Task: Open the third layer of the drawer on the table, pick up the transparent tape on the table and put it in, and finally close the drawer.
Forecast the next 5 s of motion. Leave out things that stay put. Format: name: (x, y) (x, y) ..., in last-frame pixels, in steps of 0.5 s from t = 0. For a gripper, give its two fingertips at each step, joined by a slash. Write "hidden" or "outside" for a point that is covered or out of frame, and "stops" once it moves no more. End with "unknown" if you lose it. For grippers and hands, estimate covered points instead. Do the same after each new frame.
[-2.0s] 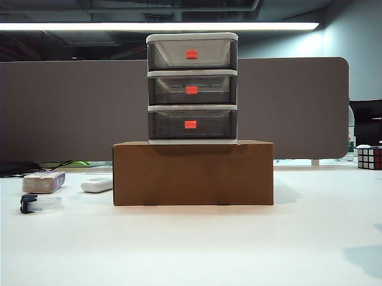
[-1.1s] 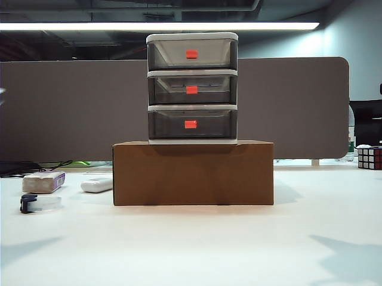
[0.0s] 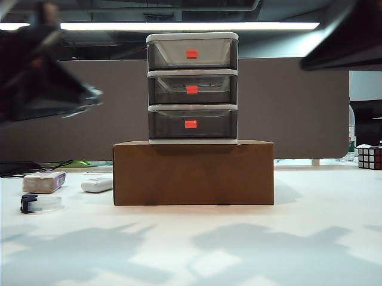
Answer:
robot's left gripper: (84, 107)/(96, 101) (182, 101)/(189, 100) (170, 136)/(199, 132) (179, 118)/(208, 114) (174, 127)/(202, 126) (182, 123)/(195, 123) (187, 125)/(190, 124) (187, 125)/(190, 125) (179, 139)/(183, 139) (176, 134)/(180, 134) (156, 127)/(179, 126)
robot's right gripper: (306, 61)/(306, 61) (258, 47)/(258, 47) (254, 44)/(254, 44) (254, 52)/(254, 52) (248, 57)/(248, 57) (246, 60)/(246, 60) (220, 59)/(220, 59) (198, 62)/(198, 62) (202, 66)/(202, 66) (202, 66)/(202, 66) (204, 87)/(204, 87)

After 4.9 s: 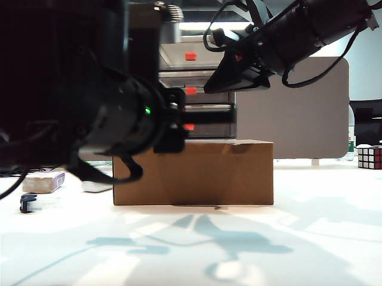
robot's left gripper: (156, 128)/(168, 128) (184, 129)/(207, 126) (187, 129)/(201, 128) (188, 128)/(191, 128) (190, 129)/(194, 129) (138, 123)/(185, 118) (70, 83)/(105, 79) outside/(5, 124) outside/(28, 143) (16, 199)/(46, 205) (28, 203)/(56, 210)
robot's right gripper: (205, 88)/(205, 88) (204, 85)/(204, 85) (204, 85)/(204, 85) (203, 80)/(203, 80) (203, 68)/(203, 68) (203, 71)/(203, 71) (202, 77)/(202, 77) (200, 73)/(200, 73) (199, 73)/(199, 73) (199, 80)/(199, 80) (200, 80)/(200, 80)

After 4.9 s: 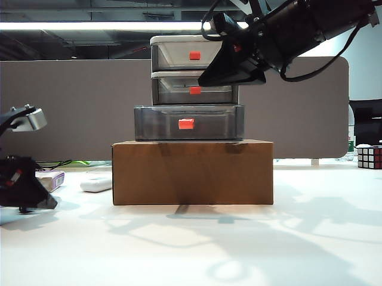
transparent tape roll with dark cutter: (41, 203) (43, 203) (46, 205) (80, 118) (130, 71) (186, 96) (185, 121) (184, 131) (184, 131) (186, 131) (189, 131)
robot's left gripper: (26, 200)/(54, 208) (33, 205)/(57, 211) (44, 207)/(55, 209) (53, 109)/(62, 110) (142, 69)/(151, 67) (181, 95)/(191, 94) (181, 100)/(198, 98) (147, 95)/(150, 91) (173, 127)/(175, 127) (172, 123)/(174, 123) (179, 121)/(181, 122)
robot's right gripper: (200, 80)/(200, 80) (203, 82)/(203, 82) (203, 82)/(203, 82) (203, 81)/(203, 81) (204, 69)/(204, 69) (209, 44)/(209, 44) (211, 43)/(211, 43) (213, 54)/(213, 54) (214, 56)/(214, 56) (215, 60)/(215, 60) (218, 64)/(218, 64)

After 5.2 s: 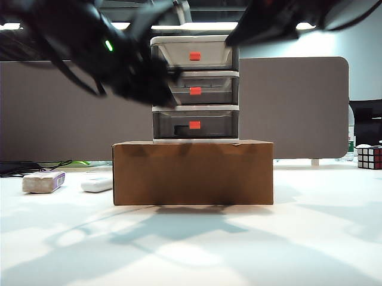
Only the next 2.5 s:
robot's left gripper: (174, 108)/(176, 109) (32, 35)/(34, 34) (1, 66)/(4, 65) (4, 89)/(7, 89) outside outside
robot's right gripper: (226, 43)/(226, 43) outside (379, 61)/(379, 61) (373, 87)/(373, 87) outside outside

